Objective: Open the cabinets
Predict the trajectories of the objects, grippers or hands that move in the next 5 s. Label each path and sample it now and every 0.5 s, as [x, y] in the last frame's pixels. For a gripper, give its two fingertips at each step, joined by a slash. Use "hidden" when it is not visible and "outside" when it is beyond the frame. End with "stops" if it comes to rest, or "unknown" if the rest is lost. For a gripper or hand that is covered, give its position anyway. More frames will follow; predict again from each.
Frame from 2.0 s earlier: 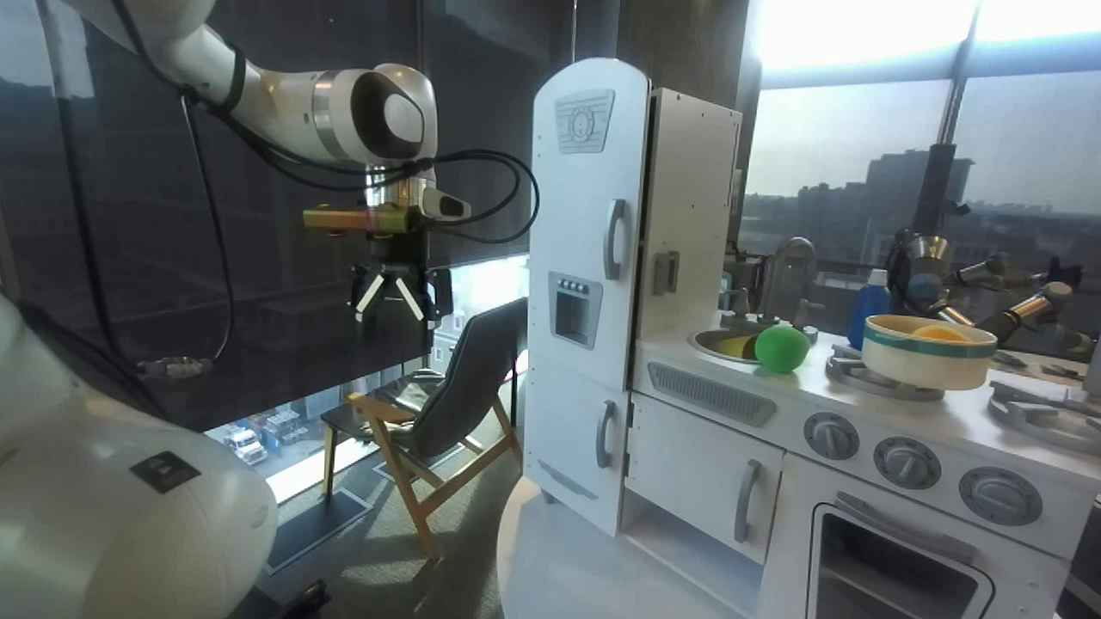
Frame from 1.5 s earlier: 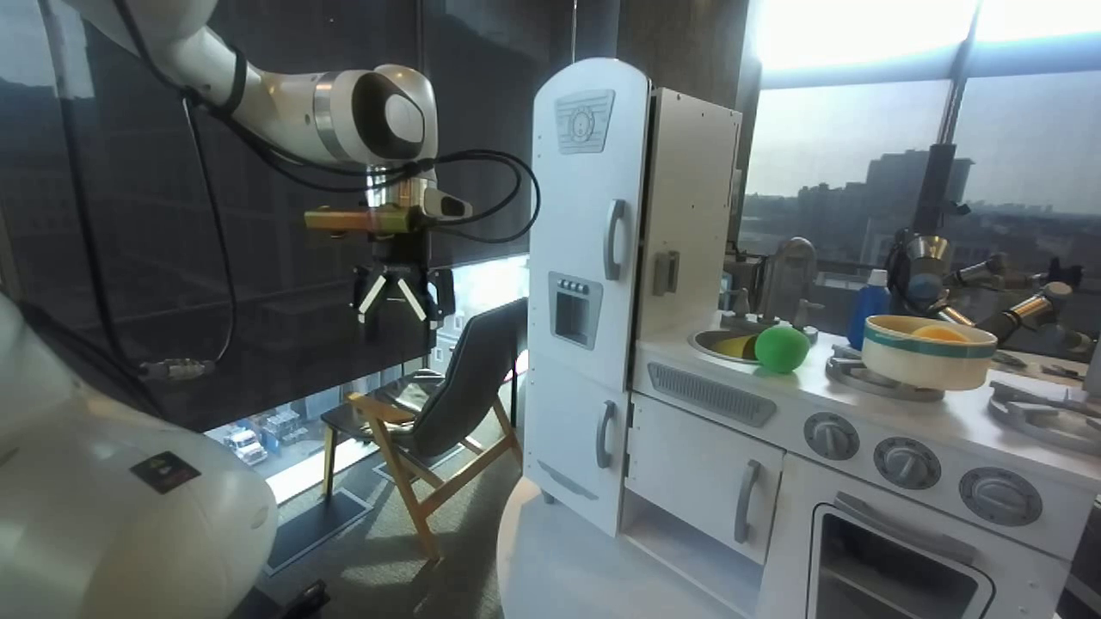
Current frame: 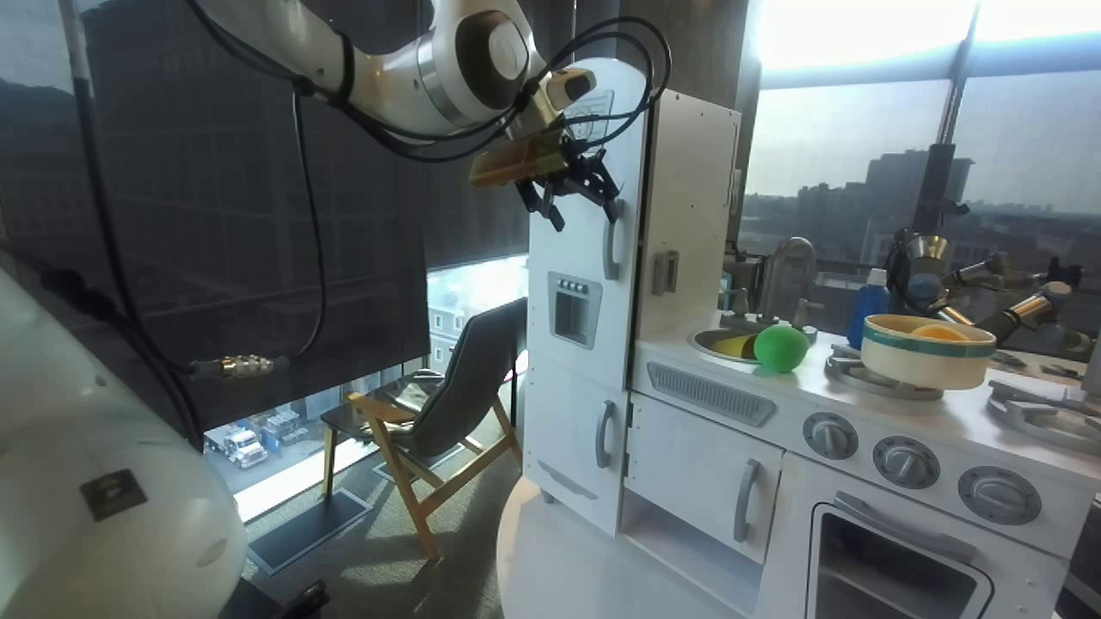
tall white arched toy fridge door: [585, 224] [585, 224] [588, 224] [590, 224] [584, 224] [565, 224] [538, 222] [509, 221] [483, 218] [470, 213] [472, 210]
gripper: [613, 218]/[564, 228] [614, 231]/[570, 238] [618, 236]/[601, 239] [620, 236]/[612, 238] [611, 237]/[603, 238] [570, 239]/[562, 240] [536, 261]/[508, 264] [591, 242]/[553, 244] [592, 255]/[554, 253] [554, 288]/[517, 285] [547, 358]/[509, 347]

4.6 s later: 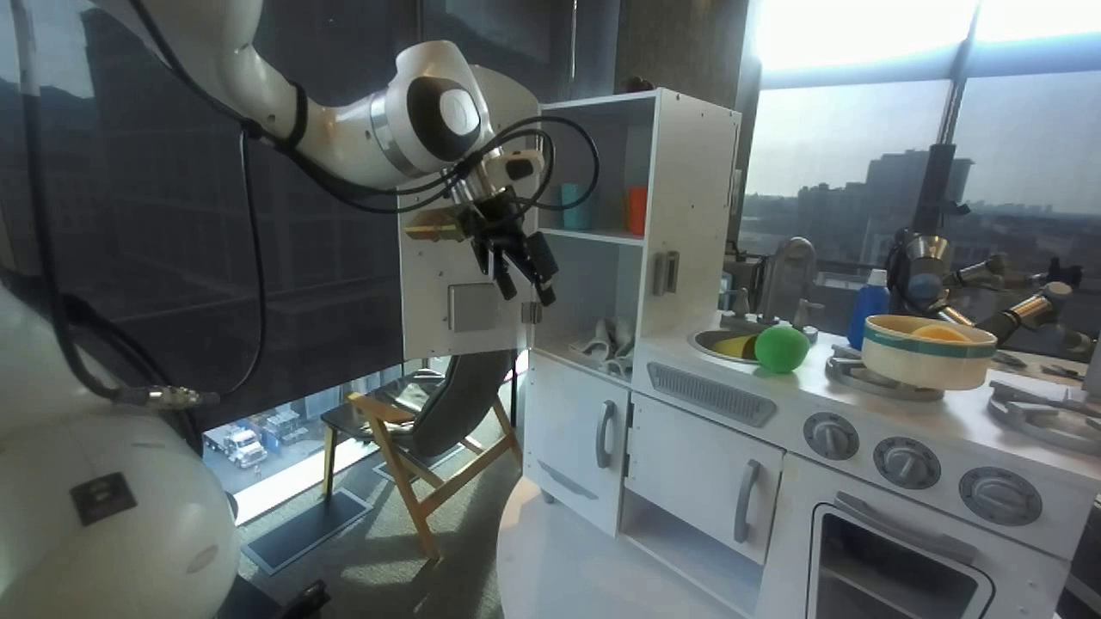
small white toy freezer door: [573, 442] [573, 442] [573, 442] [573, 442] [573, 442] [573, 442] [573, 442] [571, 443] [566, 446] [560, 448] [546, 451]
gripper: [550, 302]/[513, 297] [547, 372]/[509, 359] [573, 419]/[532, 403] [622, 407]/[576, 397] [571, 438]/[528, 426] [599, 441]/[555, 429] [614, 426]/[570, 416] [602, 424]/[559, 415] [595, 432]/[571, 427] [582, 438]/[573, 435] [555, 457]/[540, 452]

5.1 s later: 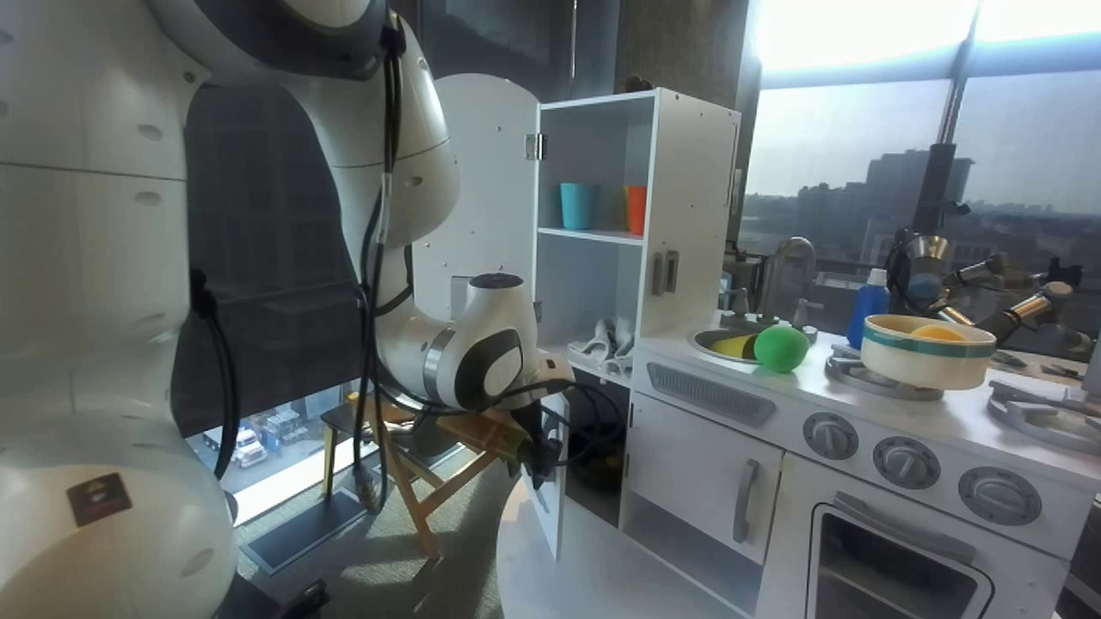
small white toy freezer door: [542, 452] [523, 454] [503, 449] [489, 439] [477, 429] [468, 420] [466, 414] stops
gripper: [537, 482]/[515, 472] [552, 530]/[506, 510] [618, 462]/[568, 461] [590, 413]/[544, 429] [542, 405]/[499, 419] [504, 392]/[460, 401] [524, 392]/[480, 397] [585, 396]/[539, 395] [652, 406]/[600, 395] [590, 468]/[540, 447] [630, 480]/[576, 453]

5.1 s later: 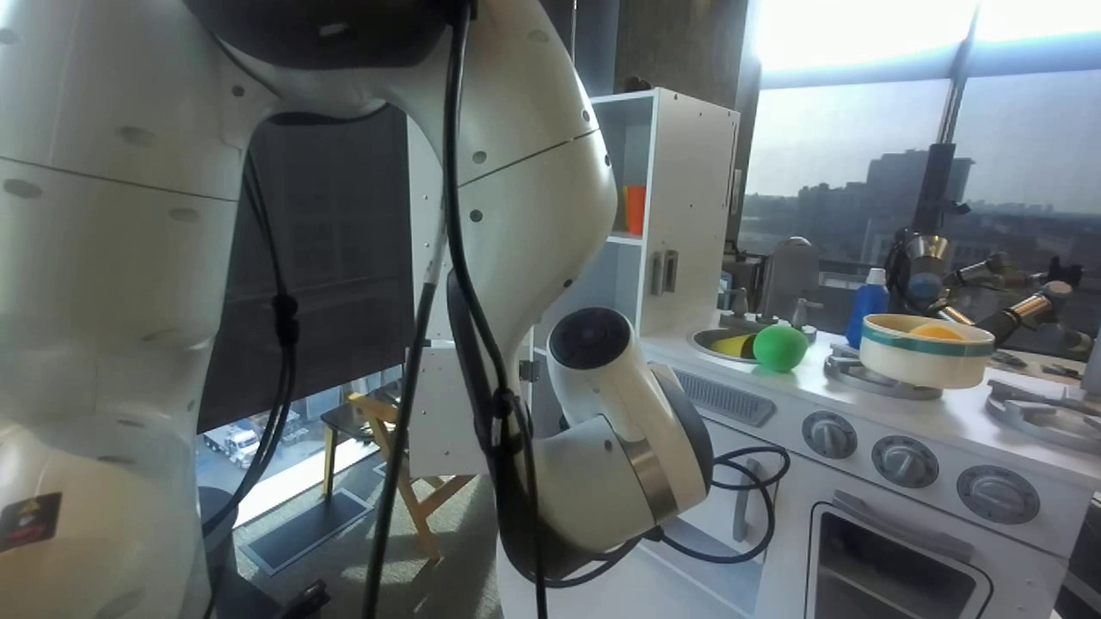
gripper: [640, 477]/[585, 450] [678, 467]/[625, 437] [693, 479]/[639, 447] [742, 485]/[683, 451] [763, 497]/[703, 466] [749, 480]/[691, 452] [743, 484]/[684, 454] [726, 509]/[666, 474] [768, 557]/[704, 513] [800, 560]/[747, 498] [777, 500]/[746, 440]

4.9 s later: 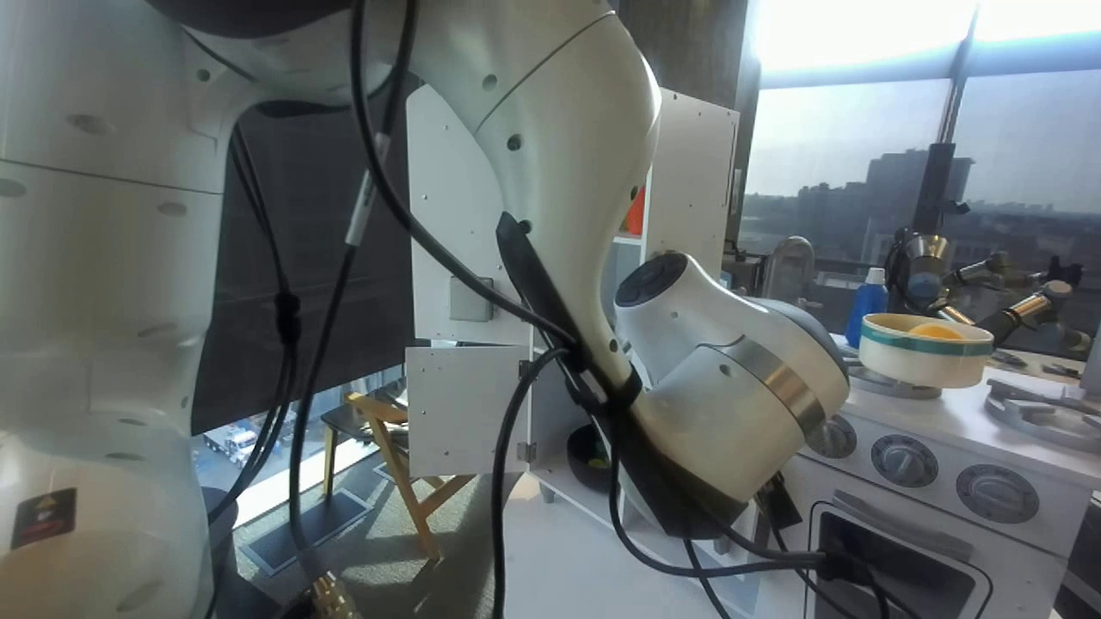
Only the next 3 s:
white cabinet door with gray handle: [700, 475] [691, 483] [675, 491] [659, 499] [635, 500] [596, 489] [566, 457]
gripper: [784, 519]/[749, 456] [781, 482]/[752, 425] [773, 516]/[752, 457] [734, 544]/[714, 481] [697, 540]/[670, 483] [657, 520]/[625, 469] [610, 473]/[577, 437]

